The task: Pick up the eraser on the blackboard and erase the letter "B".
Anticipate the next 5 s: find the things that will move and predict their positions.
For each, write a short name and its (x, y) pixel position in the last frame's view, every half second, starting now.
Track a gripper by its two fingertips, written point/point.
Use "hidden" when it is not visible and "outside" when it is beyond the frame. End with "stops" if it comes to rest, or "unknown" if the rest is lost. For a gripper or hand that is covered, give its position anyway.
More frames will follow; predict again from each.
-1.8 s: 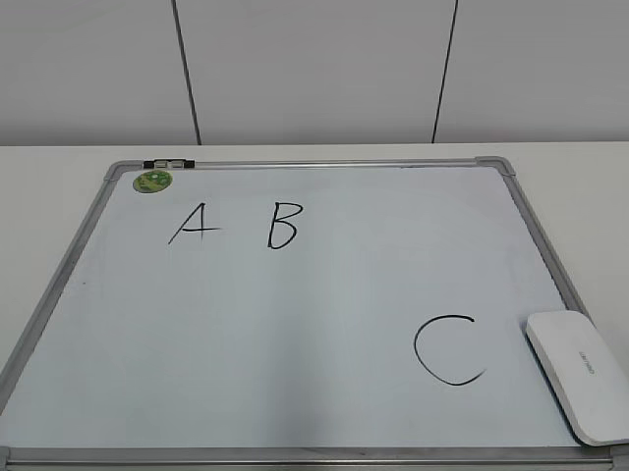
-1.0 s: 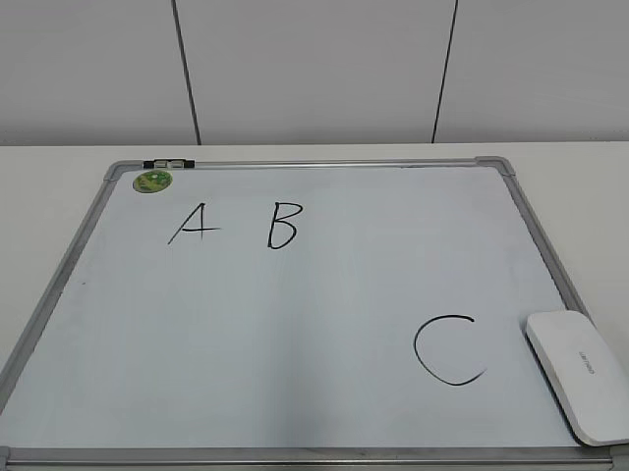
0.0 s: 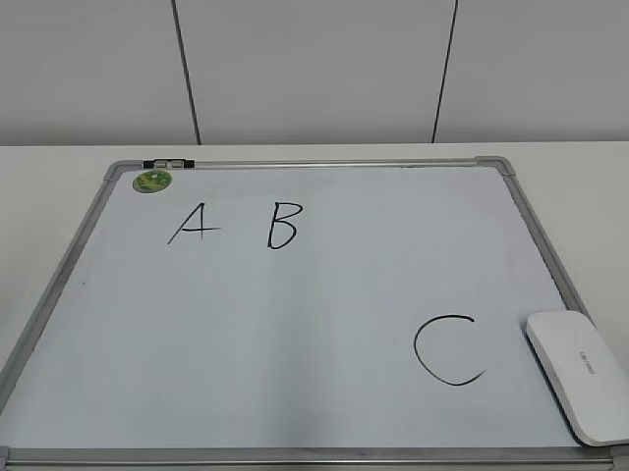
left gripper: outside outside outside (48, 268)/(7, 268) (53, 274)/(24, 274) (58, 281)/(40, 281) (61, 285)/(50, 285) stops

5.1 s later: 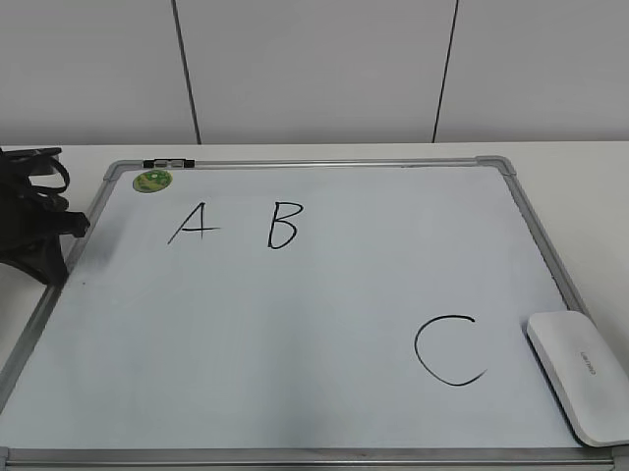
white whiteboard eraser: (582, 376) (582, 376) (582, 376) (582, 376) (582, 376) (581, 376) (580, 377) (580, 377) (580, 377) (589, 356) (578, 287)
right gripper: outside (618, 378)/(627, 372) (581, 373)/(627, 366) (560, 377)/(627, 369) (554, 384)/(627, 375) (552, 387)/(627, 376) (551, 390)/(627, 375) (550, 392)/(627, 374) (549, 393)/(627, 375) (557, 373)/(627, 355) (543, 304)/(615, 284)

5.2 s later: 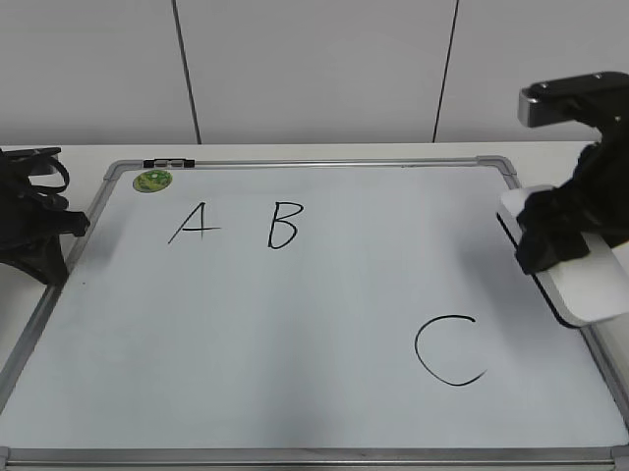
white whiteboard eraser: (564, 254) (462, 196) (404, 198) (356, 210) (323, 221) (314, 211) (308, 210) (279, 226) (269, 233) (286, 227) (339, 208)
right gripper: (528, 272)/(605, 250) (427, 212)/(497, 183) (372, 210)/(435, 184) (328, 219)/(382, 196) (297, 229)/(346, 207) (289, 218)/(338, 198) (282, 219)/(332, 197) (253, 237)/(302, 212) (242, 244)/(290, 219) (260, 236)/(308, 212) (313, 216)/(361, 195)

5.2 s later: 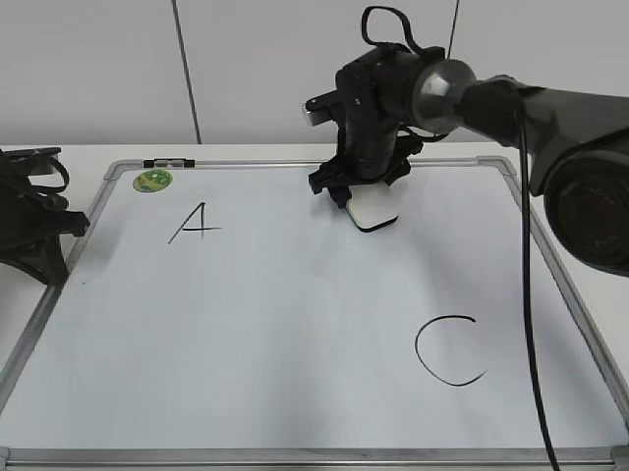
white whiteboard eraser: (366, 199) (379, 168) (446, 139) (512, 144) (554, 220) (547, 242) (540, 254) (536, 264) stops
right gripper: (340, 206)/(388, 186) (351, 178)/(404, 158) (414, 152)/(476, 129) (477, 156)/(548, 136) (518, 222)/(591, 217) (514, 244)/(585, 239) (508, 257)/(578, 252) (504, 266)/(573, 262) (503, 266)/(570, 263) (505, 246)/(562, 245) (507, 213)/(564, 211)

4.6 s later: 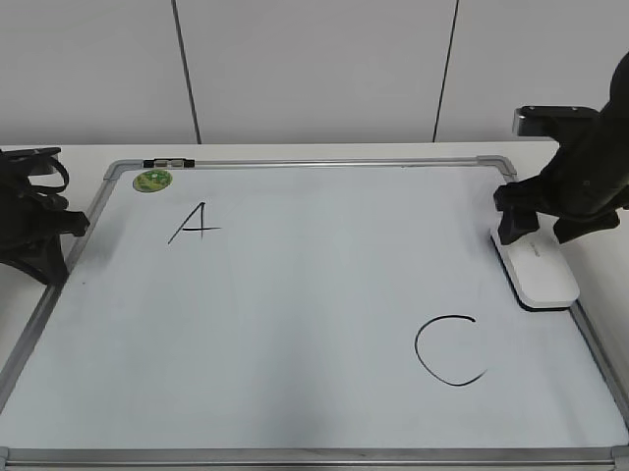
left gripper: (61, 285)/(50, 285) (66, 279)/(44, 280) (40, 226)/(20, 228) (18, 183)/(0, 184) outside outside outside outside outside outside outside
right gripper: (505, 243)/(561, 242) (507, 208)/(565, 207) (537, 157)/(600, 153) (575, 106)/(627, 100) (627, 63)/(627, 57) outside outside outside outside outside outside

